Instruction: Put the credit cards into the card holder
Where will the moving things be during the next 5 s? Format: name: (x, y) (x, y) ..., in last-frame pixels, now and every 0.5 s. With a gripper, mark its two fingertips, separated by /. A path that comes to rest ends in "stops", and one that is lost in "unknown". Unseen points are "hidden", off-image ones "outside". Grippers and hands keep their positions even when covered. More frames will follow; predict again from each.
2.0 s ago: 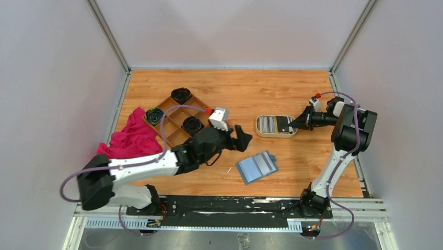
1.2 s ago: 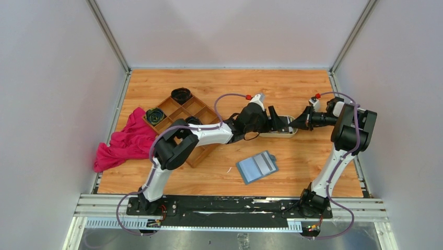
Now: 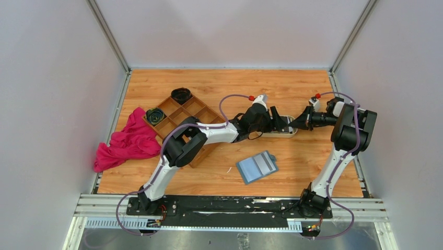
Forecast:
black credit card: (283, 124) (283, 124) (281, 122) (276, 117) (247, 130) (229, 152) (233, 164) (242, 170) (244, 171) (246, 171) (248, 172)
robot's left gripper: (275, 126)/(286, 124) (277, 126)/(287, 124) (284, 126)/(284, 125) (277, 121)/(277, 121) (249, 129)/(249, 129) (223, 157)/(223, 157) (226, 173)/(226, 173) (243, 175)/(243, 175) (251, 177)/(251, 177) (248, 177)/(248, 177) (247, 176)/(247, 176)
robot's right gripper: (289, 125)/(289, 125) (289, 125)/(289, 125) (289, 125)/(289, 125) (289, 123)/(290, 125) (296, 118)/(301, 120) (293, 120)/(299, 115) (266, 150)/(268, 140) (266, 157)/(267, 148) (270, 164)/(269, 154) (272, 164)/(271, 153) (272, 161)/(271, 152)

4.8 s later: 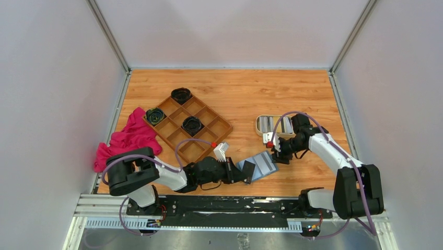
robot's right gripper: (272, 162)/(271, 152) (271, 163)/(271, 156) (271, 163)/(271, 162) (268, 171)/(268, 169) (269, 173)/(267, 166) stops

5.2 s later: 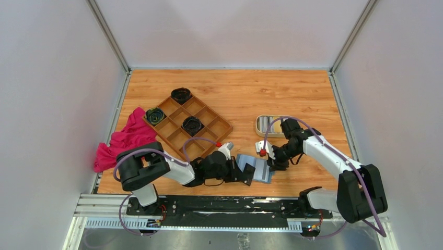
black credit card: (248, 174) (250, 173) (251, 172) (252, 170) (253, 169) (254, 169) stops
robot's left gripper: (247, 178)/(247, 178) (248, 177)/(248, 177) (249, 175)/(249, 175) (251, 174)/(251, 174) (253, 171)/(253, 171) (255, 170)/(255, 170) (256, 171)/(256, 171) (255, 172)/(258, 171) stops
robot's right gripper: (269, 171)/(268, 165) (269, 170)/(268, 164) (269, 171)/(268, 165) (269, 172)/(267, 167) (268, 174)/(267, 169) (267, 173)/(266, 170) (267, 173)/(266, 170) (263, 167)/(263, 165) (255, 156)/(255, 156) (252, 156)/(252, 156) (254, 152)/(254, 152)

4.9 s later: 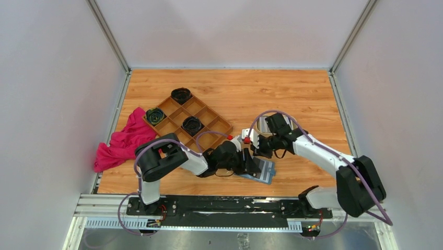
robot's left gripper: (254, 172)/(260, 171) (254, 172)/(262, 170) (254, 172)/(261, 170) (254, 172)/(262, 170) (255, 172)/(262, 169) (254, 172)/(262, 169) (254, 172)/(262, 169) (254, 172)/(261, 169) (249, 170)/(258, 169) (243, 166)/(254, 167) (243, 165)/(255, 169)
robot's right gripper: (253, 155)/(253, 155) (260, 154)/(260, 154) (261, 157)/(261, 155) (254, 151)/(254, 151) (248, 156)/(248, 156) (247, 158)/(247, 158) (253, 162)/(253, 162) (257, 164)/(257, 164) (264, 149)/(264, 148) stops

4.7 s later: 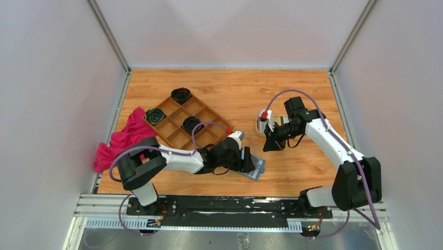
robot's left gripper: (243, 165)/(255, 168) (242, 165)/(254, 169) (241, 167)/(254, 169) (240, 166)/(254, 168) (240, 165)/(254, 167) (240, 164)/(254, 166) (241, 164)/(253, 166) (236, 164)/(245, 165) stops
robot's right gripper: (263, 150)/(264, 150) (264, 150)/(264, 150) (264, 151)/(264, 150) (264, 151)/(264, 150) (262, 151)/(262, 151) (255, 152)/(255, 152) (243, 160)/(243, 160) (241, 162)/(241, 162) (246, 161)/(246, 161) (251, 161)/(251, 161) (261, 160)/(261, 160)

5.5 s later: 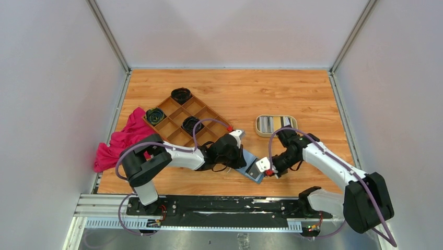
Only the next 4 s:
robot's left gripper: (246, 164)/(246, 164) (249, 167)/(249, 167) (251, 171)/(251, 171) (248, 170)/(249, 170) (235, 156)/(240, 159) (204, 145)/(220, 154) (198, 148)/(214, 156) (196, 151)/(213, 157) (190, 138)/(209, 146)
robot's right gripper: (265, 176)/(265, 176) (267, 181)/(267, 181) (265, 180)/(265, 180) (267, 174)/(267, 174) (262, 181)/(262, 181) (261, 184)/(261, 184) (262, 176)/(262, 176) (265, 148)/(266, 141) (266, 125)/(272, 119)

